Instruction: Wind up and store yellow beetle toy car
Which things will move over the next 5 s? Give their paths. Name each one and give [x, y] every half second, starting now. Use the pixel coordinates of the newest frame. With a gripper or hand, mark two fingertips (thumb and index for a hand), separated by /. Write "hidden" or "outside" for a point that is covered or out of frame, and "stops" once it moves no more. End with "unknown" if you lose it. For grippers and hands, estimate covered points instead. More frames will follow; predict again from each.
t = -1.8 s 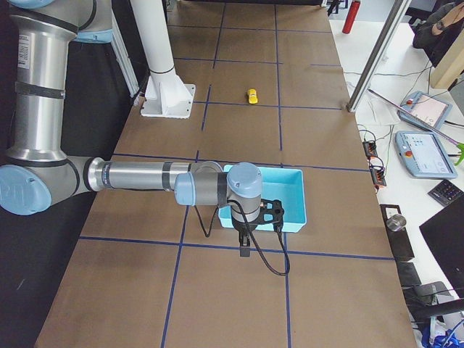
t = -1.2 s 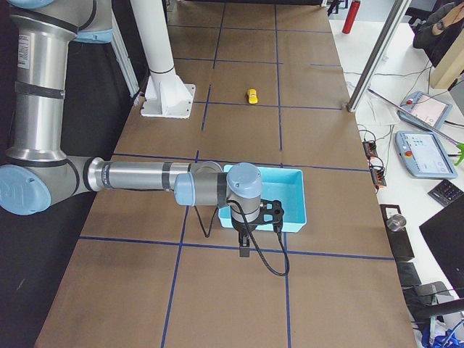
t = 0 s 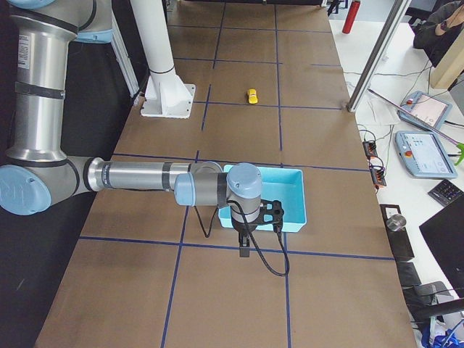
robot's left gripper: [269, 3]/[265, 8] [275, 35]/[264, 38] [269, 61]/[254, 63] [271, 74]/[255, 72] [265, 87]/[249, 85] [261, 92]/[245, 92] [262, 95]/[247, 95] [260, 99]/[245, 99] stops

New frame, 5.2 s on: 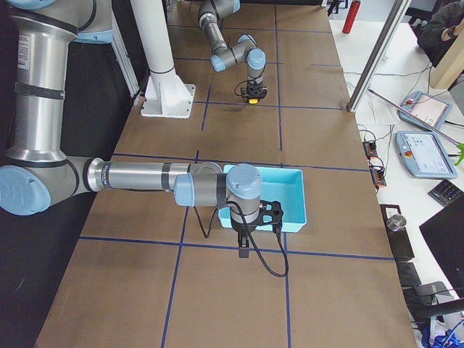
robot's left gripper: [260, 101]/[248, 102] [258, 102]/[250, 102] [258, 101]/[249, 101] [256, 105]/[247, 105] [253, 108]/[244, 108] [253, 108]/[244, 108] [253, 108]/[245, 108] [255, 105]/[247, 105] [257, 99]/[249, 99] [261, 90]/[252, 90] [269, 71]/[255, 71]

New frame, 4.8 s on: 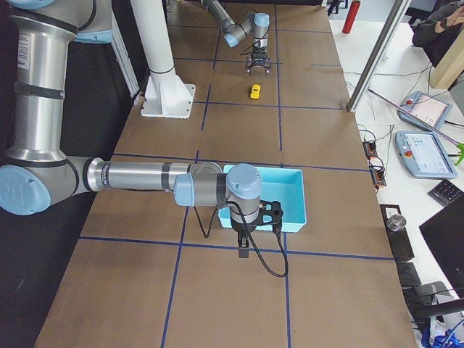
yellow beetle toy car: [255, 91] [250, 127] [246, 162] stops
hand on the left: outside outside outside outside outside [453, 15]/[459, 19] [457, 13]/[462, 17] [457, 13]/[462, 18] [457, 13]/[462, 18] [437, 27]/[438, 32] [417, 42]/[413, 45]
robot's left gripper: [266, 77]/[252, 77] [276, 60]/[261, 61] [284, 42]/[271, 44] [288, 15]/[276, 18] outside outside outside outside stops
robot's right gripper: [244, 227]/[244, 253] [245, 227]/[244, 253] [246, 224]/[246, 250] [251, 200]/[254, 224] [255, 162]/[262, 181] [251, 138]/[264, 151] [242, 130]/[259, 138] [238, 135]/[257, 138] [238, 148]/[257, 148] [237, 156]/[256, 156] [235, 160]/[254, 160]

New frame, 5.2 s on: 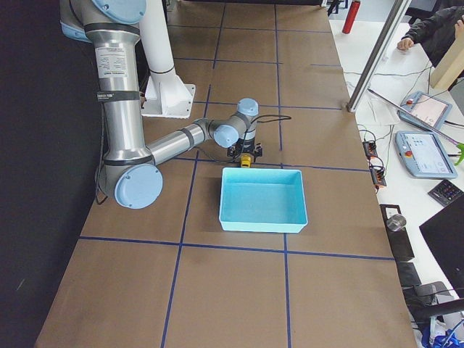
yellow beetle toy car: [246, 162] [246, 162] [244, 162] [243, 154] [244, 137] [252, 159] [254, 178] [253, 195] [252, 200] stops
robot's right gripper: [235, 161]/[254, 161] [234, 164]/[253, 164] [237, 164]/[249, 164] [239, 155]/[248, 154] [240, 136]/[250, 137] [249, 154]/[260, 155] [250, 178]/[261, 179] [249, 195]/[260, 195] stops

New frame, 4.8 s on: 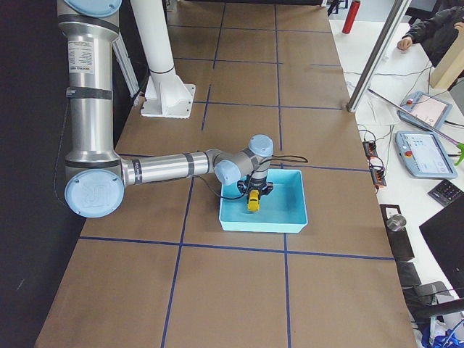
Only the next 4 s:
robot's right gripper: [248, 197]/[258, 198] [247, 198]/[259, 199] [248, 192]/[269, 194] [255, 179]/[277, 186] [254, 182]/[269, 199] [248, 206]/[251, 229] [244, 219]/[246, 244] [245, 221]/[248, 246] [247, 224]/[248, 250]

